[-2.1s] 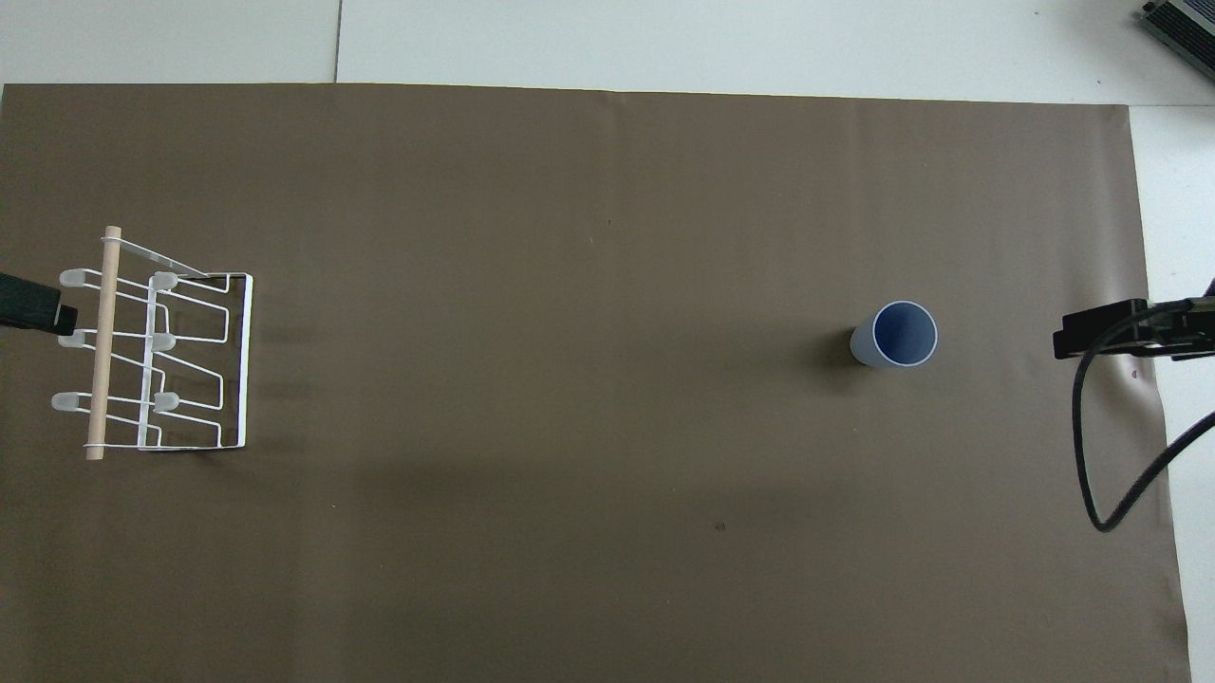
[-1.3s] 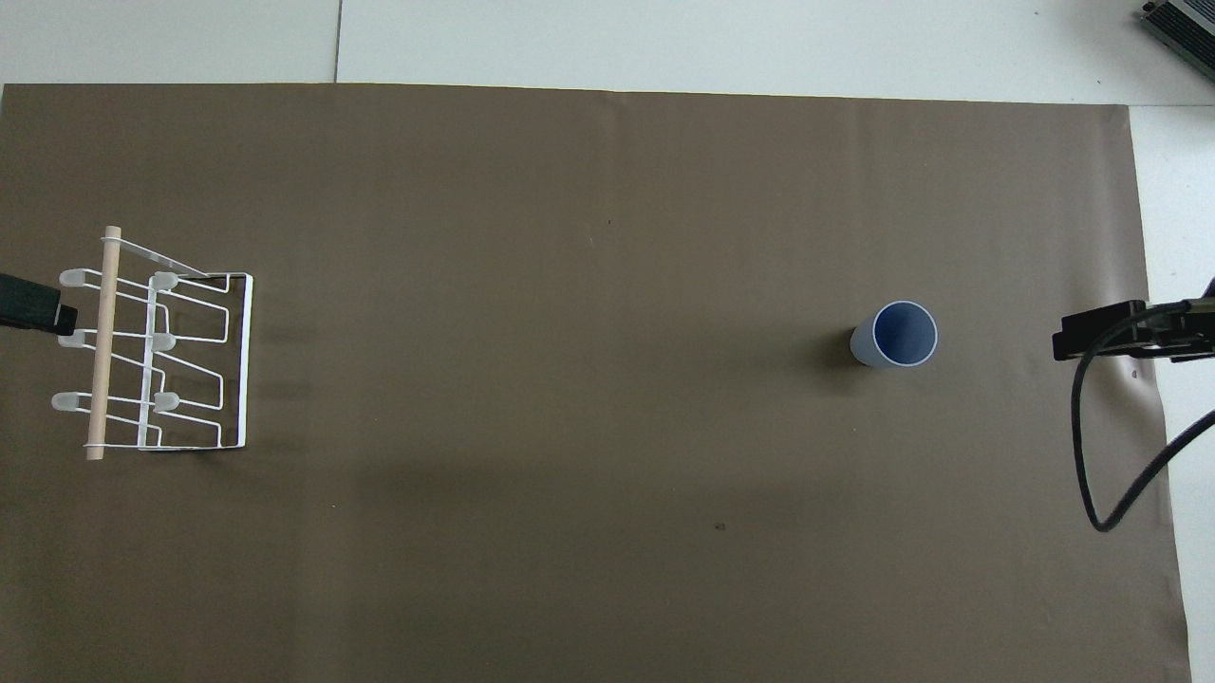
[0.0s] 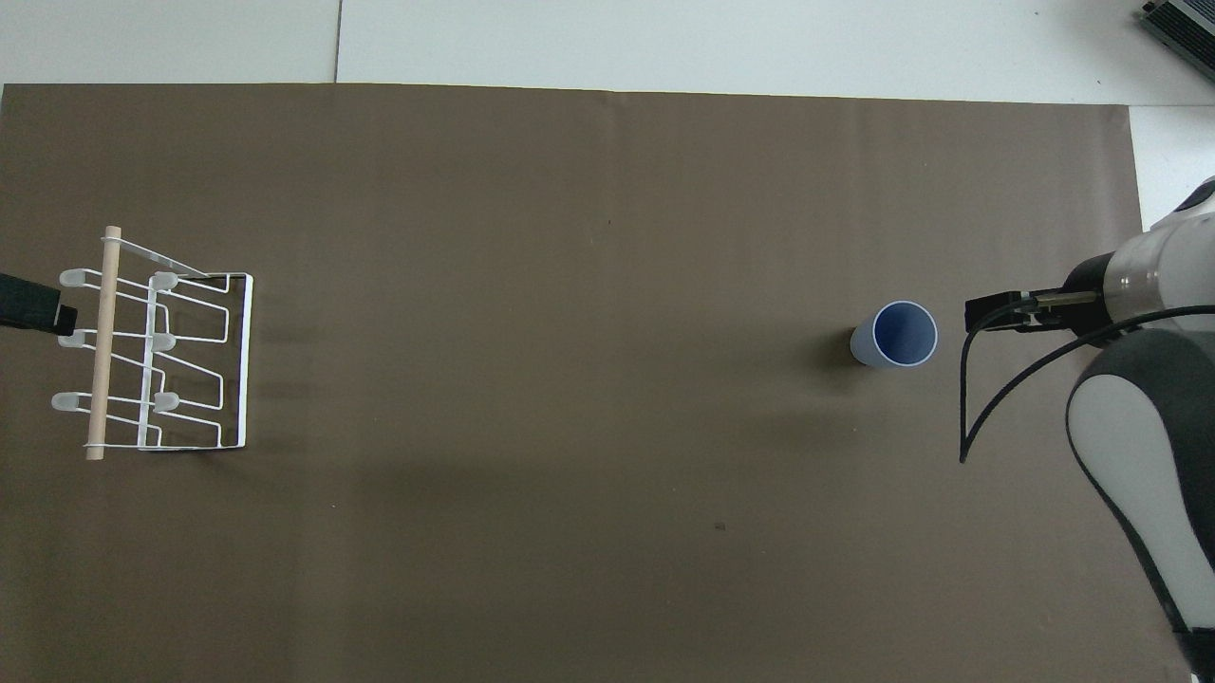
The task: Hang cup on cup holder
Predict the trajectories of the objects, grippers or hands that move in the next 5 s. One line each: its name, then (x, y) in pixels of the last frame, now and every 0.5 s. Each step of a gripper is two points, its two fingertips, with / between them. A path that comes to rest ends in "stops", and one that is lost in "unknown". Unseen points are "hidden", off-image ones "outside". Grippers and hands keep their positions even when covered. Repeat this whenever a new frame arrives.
light blue cup: (894, 336) (894, 336) (894, 336) (894, 336) (897, 328) (888, 311) (855, 283) (804, 256) (746, 249) (664, 247) (587, 252)
robot's left gripper: (60, 320)/outside (60, 320)/outside (61, 320)/outside (61, 320)/outside (61, 320)/outside (63, 321)/outside (52, 320)/outside (42, 300)/outside (74, 278)/outside (141, 272)/(32, 277) (258, 281)/(156, 274)
robot's right gripper: (1061, 320)/(973, 322) (990, 311)/(917, 316) (972, 324)/(902, 329) (954, 325)/(912, 331) (932, 326)/(928, 326) (928, 308)/(924, 309) (902, 276)/(899, 277) (835, 256)/(833, 255) (774, 250)/(774, 248) (692, 274)/(693, 272) (623, 284)/(624, 281)

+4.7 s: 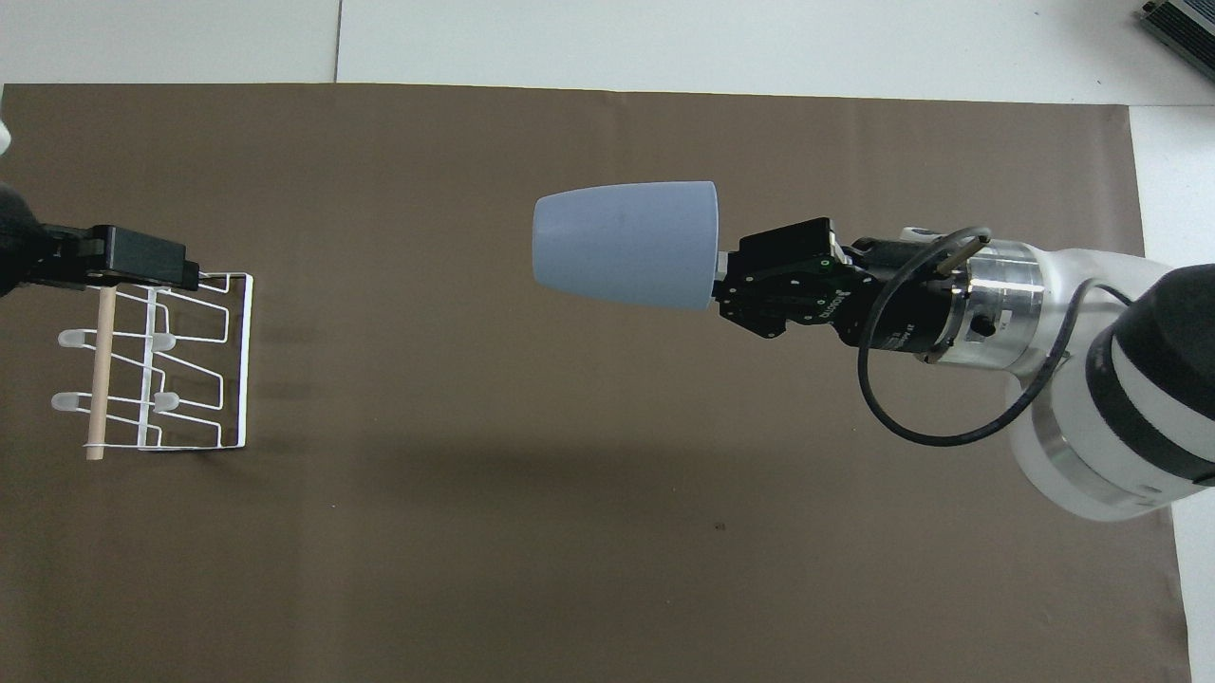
light blue cup: (626, 243) (560, 258) (552, 260) (551, 260) (551, 260) (551, 260) (551, 260) (552, 265) (556, 272) (563, 280) (586, 293)
robot's left gripper: (187, 276)/(81, 275) (285, 288)/(185, 271) (352, 342)/(276, 270) (410, 352)/(367, 247) (470, 358)/(441, 246) (509, 345)/(486, 233) (517, 338)/(490, 222) (537, 339)/(501, 221) (573, 346)/(534, 225) (585, 336)/(548, 226) (608, 349)/(572, 248)
robot's right gripper: (662, 274)/(663, 271) (601, 286)/(602, 283) (595, 288)/(595, 285) (595, 287)/(595, 284) (596, 287)/(596, 284) (596, 287)/(597, 284) (597, 287)/(597, 284) (595, 292)/(596, 289) (597, 301)/(597, 299) (602, 299)/(602, 296) (605, 298)/(608, 283)

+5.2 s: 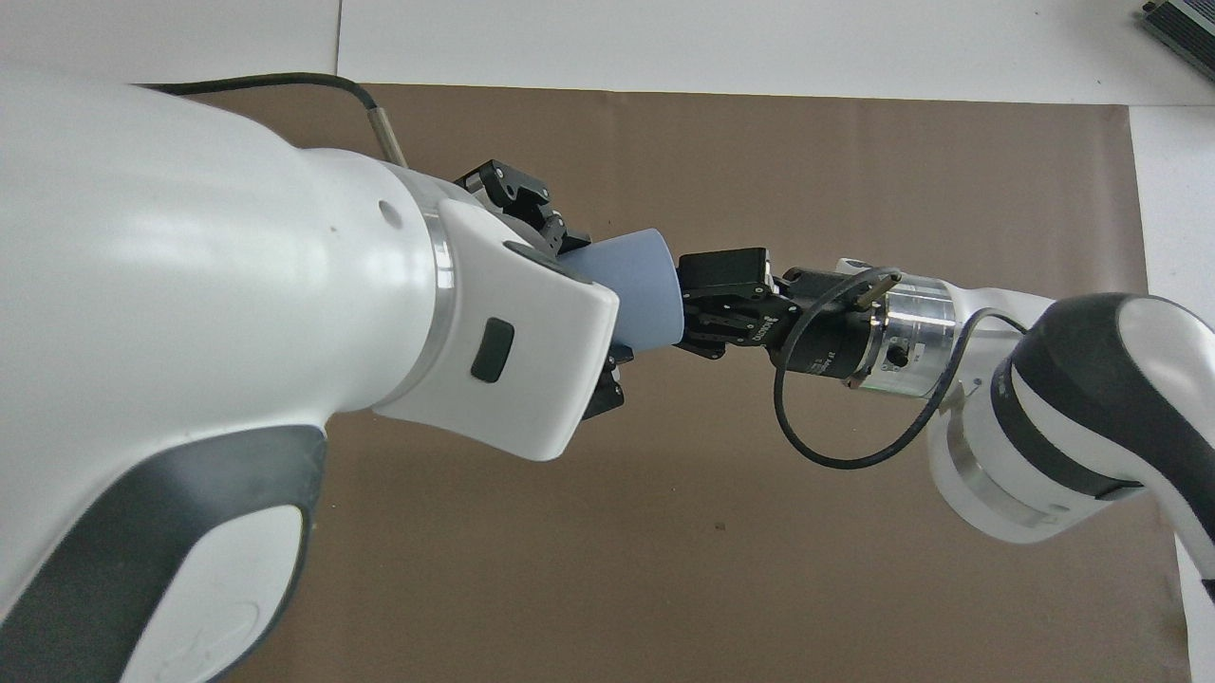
light blue cup: (600, 300) (612, 306) (531, 336) (433, 353) (228, 313) (207, 277) (165, 234) (121, 232) (128, 245) (139, 256) (160, 271)
robot's left gripper: (619, 357)/(582, 257) (613, 360)/(575, 262) (526, 389)/(490, 301) (387, 399)/(358, 321) (275, 342)/(267, 263) (162, 289)/(179, 213) (143, 259)/(174, 190) (117, 271)/(148, 207) (119, 281)/(149, 219) (128, 290)/(158, 231) (138, 301)/(170, 243)
robot's right gripper: (608, 306)/(615, 274) (663, 308)/(669, 260) (760, 304)/(728, 271) (877, 307)/(812, 303) (993, 296)/(909, 302) (1139, 328)/(1038, 321) (1156, 337)/(1050, 333) stops

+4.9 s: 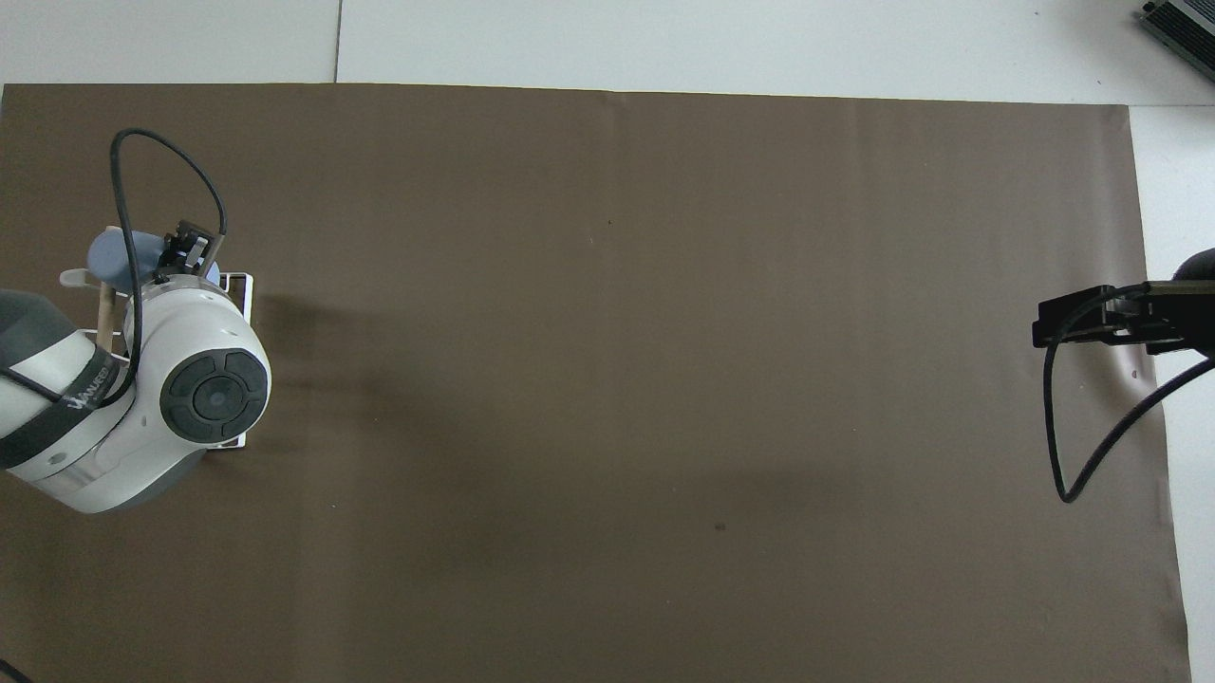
light blue cup: (154, 268) (192, 290) stops
robot's left gripper: (139, 299)/(169, 242) (131, 307)/(167, 237) (120, 304)/(145, 224) (119, 300)/(105, 206) (161, 325)/(95, 245) (209, 340)/(108, 304) (144, 323)/(35, 310) (79, 331)/outside (40, 338)/outside stops
robot's right gripper: (1148, 342)/(1041, 335) (1150, 336)/(1043, 328) (1149, 339)/(1043, 331) (1164, 333)/(1056, 325) (1177, 341)/(1067, 332) (1173, 345)/(1064, 337) stops

